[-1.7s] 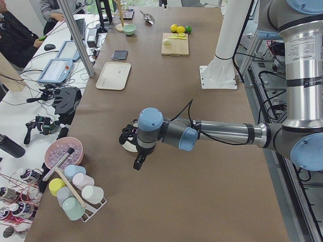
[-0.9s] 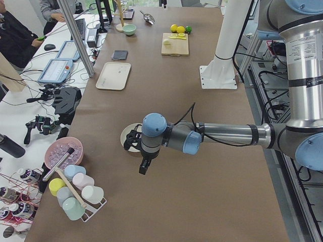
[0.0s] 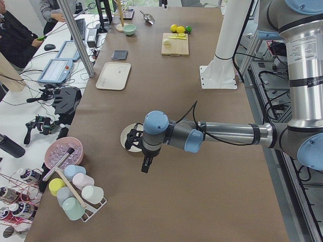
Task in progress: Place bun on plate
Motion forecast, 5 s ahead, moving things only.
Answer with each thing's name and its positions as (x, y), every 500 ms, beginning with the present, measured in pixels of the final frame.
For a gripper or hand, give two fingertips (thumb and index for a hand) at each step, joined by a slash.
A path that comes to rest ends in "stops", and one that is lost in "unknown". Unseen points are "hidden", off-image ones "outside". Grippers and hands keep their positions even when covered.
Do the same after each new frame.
round cream plate: (137, 138) (137, 138) (137, 138) (137, 138) (137, 138) (137, 138) (137, 138) (137, 138) (137, 138) (137, 135) (139, 116)
robot's left gripper: (146, 169)/(152, 153) (145, 168)/(151, 151) (145, 165)/(152, 149) (146, 164)/(152, 148) (150, 162)/(157, 146) (141, 158)/(146, 143) (131, 154)/(135, 140) (128, 152)/(132, 140) (132, 155)/(135, 144) (135, 153)/(135, 151) (135, 129)/(135, 128)

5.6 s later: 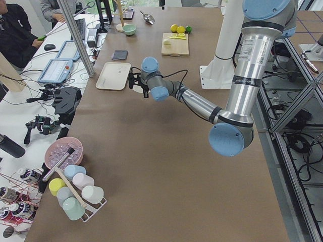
round cream plate: (142, 84) (158, 76) (166, 73) (168, 73) stops
pale bun: (167, 42) (167, 42) (167, 42) (167, 42) (167, 42) (167, 42) (167, 42) (167, 42) (166, 48) (166, 60) (168, 65)
hand on the right: (65, 17)/(65, 21) (65, 17)/(65, 21) (62, 17)/(62, 21) (56, 17)/(57, 21) (52, 18)/(52, 22) (51, 22)/(51, 27) (50, 26)/(49, 31) outside outside outside outside
robot's left gripper: (145, 95)/(145, 95) (159, 84)/(159, 83) (167, 83)/(167, 83) (170, 82)/(170, 82) (170, 82)/(170, 81) (169, 82)/(169, 81) (169, 84)/(169, 77) (168, 83)/(168, 76) (158, 85)/(157, 77) (149, 99)/(150, 90) (148, 101)/(149, 92)
robot's right gripper: (164, 9)/(163, 5) (163, 19)/(162, 15) (164, 27)/(162, 23) (167, 35)/(165, 30) (168, 41)/(166, 36) (168, 43)/(166, 37) (167, 44)/(165, 40) (166, 43)/(166, 42) (164, 46)/(164, 46) (165, 63)/(165, 62) (169, 73)/(169, 71)

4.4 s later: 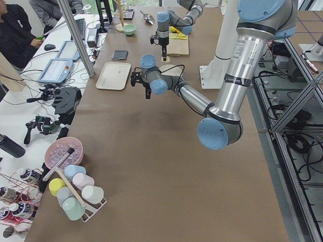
pale bun: (166, 59) (167, 64) (169, 70) (171, 73) stops
robot's left gripper: (149, 98)/(150, 89) (148, 101)/(149, 92) (148, 100)/(150, 90) (148, 99)/(149, 90) (142, 102)/(145, 92) (127, 118)/(133, 108) (132, 150)/(140, 135) (147, 166)/(152, 149) (148, 167)/(153, 151) stops
robot's right gripper: (165, 60)/(165, 59) (168, 72)/(168, 70) (170, 75)/(170, 72) (169, 73)/(169, 68) (161, 53)/(161, 48) (155, 25)/(153, 20) (158, 8)/(155, 4) (162, 1)/outside stops

